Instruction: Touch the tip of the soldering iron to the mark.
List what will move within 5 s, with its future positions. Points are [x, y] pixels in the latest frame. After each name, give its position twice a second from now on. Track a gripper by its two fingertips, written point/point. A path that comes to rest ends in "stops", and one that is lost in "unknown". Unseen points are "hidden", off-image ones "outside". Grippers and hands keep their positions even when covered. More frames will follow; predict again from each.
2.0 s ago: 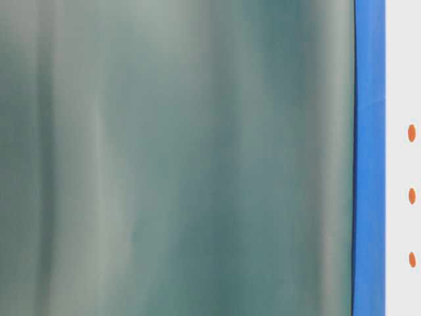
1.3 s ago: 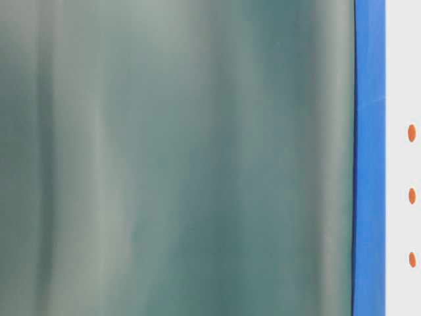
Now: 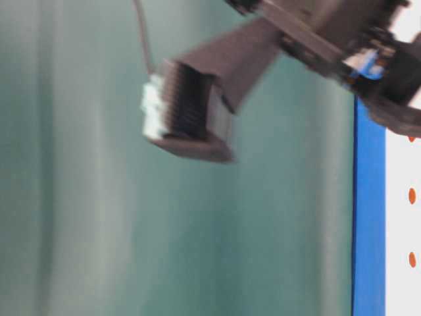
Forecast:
red soldering iron: hidden hidden hidden hidden [406, 172] [352, 171] [307, 166] [299, 157] [302, 147] [316, 123] [317, 122]
robot's right gripper: outside outside outside outside [388, 104]/[383, 108] [364, 119]/[359, 122] [300, 141]/[297, 140] [288, 136]/[285, 135] [293, 125]/[289, 125] [308, 95]/[305, 95] [306, 99]/[303, 99]

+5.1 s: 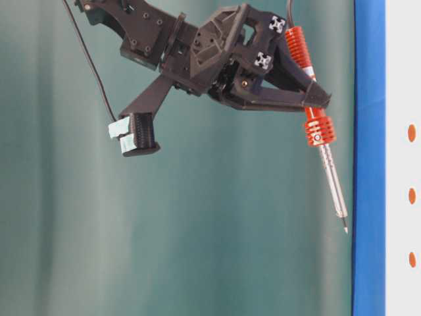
red soldering iron: [317, 122] [359, 137] [380, 147] [379, 150] [378, 152] [377, 152] [376, 153] [373, 153] [314, 150] [243, 135] [245, 110]
robot's right gripper: [306, 101]/[302, 101] [346, 121]/[342, 120] [365, 132]/[360, 132] [367, 132]/[362, 131] [363, 133]/[358, 133] [362, 135]/[357, 134] [362, 133]/[357, 133] [362, 133]/[357, 133] [294, 134]/[291, 133] [230, 123]/[228, 122] [236, 78]/[234, 79]

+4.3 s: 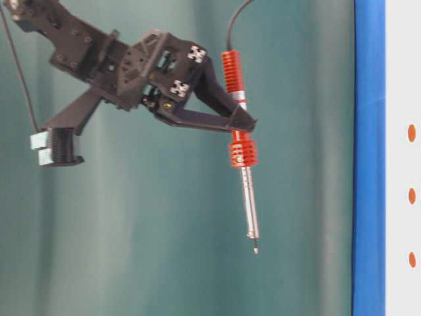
red soldering iron: [242, 146] [244, 121] [246, 95] [254, 76] [304, 84] [358, 95] [372, 96] [373, 94] stops
robot's right gripper: [230, 124]/[228, 124] [231, 109]/[228, 109] [233, 55]/[231, 56] [234, 55]/[232, 56] [288, 68]/[285, 69] [351, 80]/[346, 81] [357, 81]/[352, 82] [359, 77]/[354, 78] stops

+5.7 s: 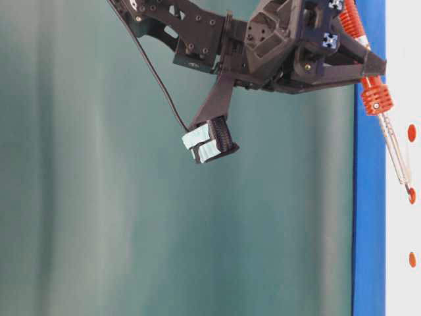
red soldering iron: [374, 93] [280, 94] [272, 77] [286, 54] [300, 32] [324, 29] [349, 31] [375, 33] [375, 33] [375, 33] [338, 38]
robot's right gripper: [360, 77]/[355, 78] [262, 74]/[259, 74] [247, 67]/[244, 67] [247, 6]/[244, 8] [273, 0]/[269, 2] [337, 5]/[332, 8] [363, 11]/[357, 13] stops

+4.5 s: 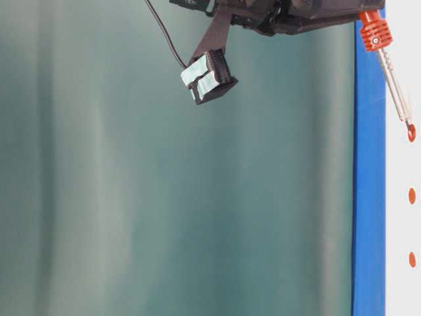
red soldering iron: [375, 33] [338, 38] [302, 42] [268, 46] [243, 43] [242, 26] [257, 7] [297, 7] [337, 7] [349, 82] [351, 156]
robot's right gripper: [362, 11]/[356, 13] [362, 11]/[357, 13] [356, 12]/[351, 14] [238, 22]/[235, 23] [222, 18]/[220, 19] outside/[221, 0] outside outside outside [336, 49]/[326, 51] [337, 119]/[328, 117]

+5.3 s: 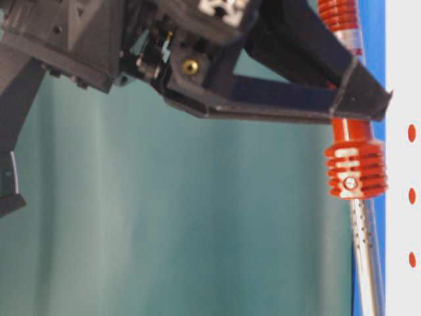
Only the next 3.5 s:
robot's right gripper: [343, 119]/[333, 117] [410, 133]/[398, 131] outside outside outside outside outside/[391, 131] [361, 183]/[321, 158]

